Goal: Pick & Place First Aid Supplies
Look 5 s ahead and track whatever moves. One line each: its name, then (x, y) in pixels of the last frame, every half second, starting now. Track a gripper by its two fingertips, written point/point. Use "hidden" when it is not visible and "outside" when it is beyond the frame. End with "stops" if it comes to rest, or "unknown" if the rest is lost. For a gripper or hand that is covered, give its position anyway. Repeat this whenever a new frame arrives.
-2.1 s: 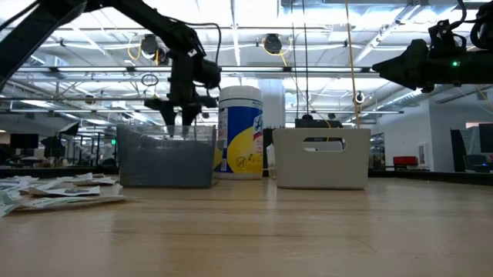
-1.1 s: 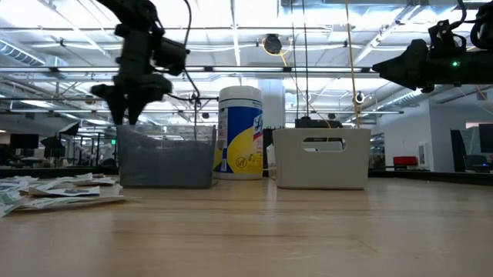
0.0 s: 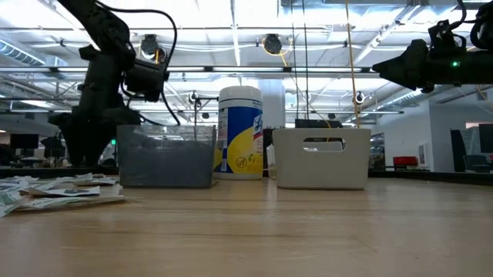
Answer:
white bandage packet: (68, 179) (67, 176) (66, 173) (64, 162) (63, 125) (93, 120) (145, 125) (172, 129) hidden hidden hidden
robot's left gripper: (73, 168)/(86, 169) (71, 184)/(84, 187) (83, 187)/(84, 187) (85, 161)/(86, 161) (83, 125)/(84, 125) (113, 119)/(113, 119) (161, 126)/(161, 126) (181, 131)/(182, 131) (185, 155)/(185, 155) (182, 159)/(186, 159) (180, 160)/(195, 158)

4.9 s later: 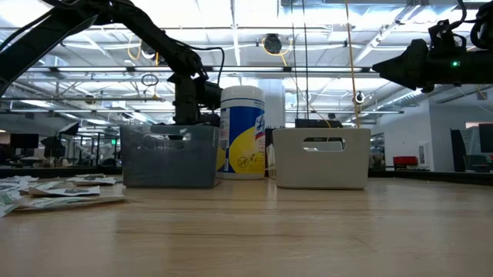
translucent gray bin: (169, 156) (169, 156) (169, 156) (169, 156) (169, 156) (169, 156) (171, 156) (175, 155) (184, 149) (187, 149) (193, 158)
white bandage packet: (46, 187) (46, 187) (46, 187) (46, 187) (46, 187) (46, 187) (46, 187) (46, 187) (45, 188) (50, 184) (62, 169)
robot's left gripper: (180, 160)/(194, 158) (177, 150)/(196, 147) (164, 128)/(184, 125) (130, 124)/(154, 121) (64, 122)/(96, 121) (38, 123)/(76, 123) (40, 158)/(78, 160) (34, 192)/(73, 194) (45, 192)/(63, 192) (49, 189)/(51, 189) (69, 170)/(69, 170)

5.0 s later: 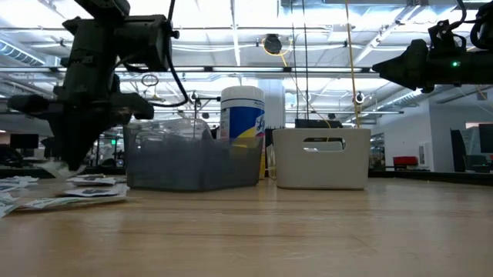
white bandage packet: (62, 169) (79, 103) (102, 95) (150, 113) (170, 126) (172, 139) hidden hidden hidden hidden hidden
robot's left gripper: (69, 170)/(69, 170) (88, 107)/(88, 107) (112, 102)/(112, 102) (157, 117)/(157, 117) (173, 122)/(173, 122) (174, 154)/(174, 154) (175, 158)/(178, 158) (177, 150)/(192, 147) (169, 126)/(186, 123) (152, 107)/(163, 97) (106, 83)/(114, 64)

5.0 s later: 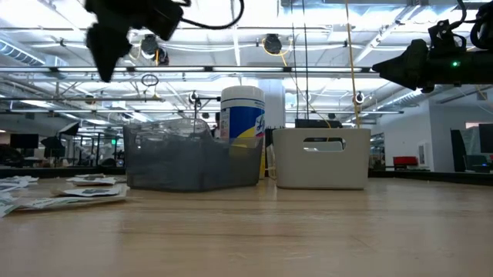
white bandage packet: (71, 202) (71, 202) (70, 201) (70, 201) (69, 201) (72, 191) (96, 130) (98, 75) (134, 93) (161, 113) (178, 122)
robot's left gripper: (106, 83)/(114, 64) (49, 55)/(63, 26) (60, 81)/(87, 55) (58, 150)/(84, 142) (75, 204)/(101, 207) (92, 205)/(99, 206) (108, 141)/(108, 141) (100, 75)/(100, 75) (138, 105)/(138, 105) (160, 120)/(160, 120) (178, 126)/(178, 126)

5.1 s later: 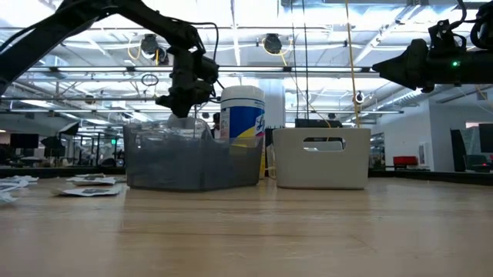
robot's left gripper: (180, 127)/(180, 127) (178, 152)/(178, 152) (177, 166)/(177, 166) (173, 166)/(180, 166) (173, 148)/(185, 146) (167, 128)/(180, 125) (135, 123)/(150, 119) (100, 112)/(117, 105) (55, 106)/(58, 95) (50, 100)/(2, 83) (48, 120)/outside

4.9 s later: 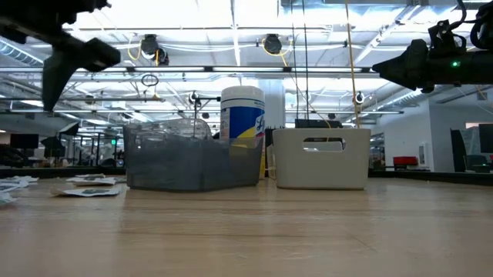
white bandage packet: (4, 200) (4, 200) (4, 200) hidden (6, 62) (12, 53) (62, 62) (123, 99) (165, 114) (169, 135) hidden
robot's left gripper: (50, 113)/outside (24, 164)/outside (10, 206)/outside outside outside (16, 53)/(16, 53) (91, 81)/(91, 81) (138, 112)/(138, 112) (174, 123)/(174, 123) (176, 139)/(176, 139) (181, 161)/(181, 161)

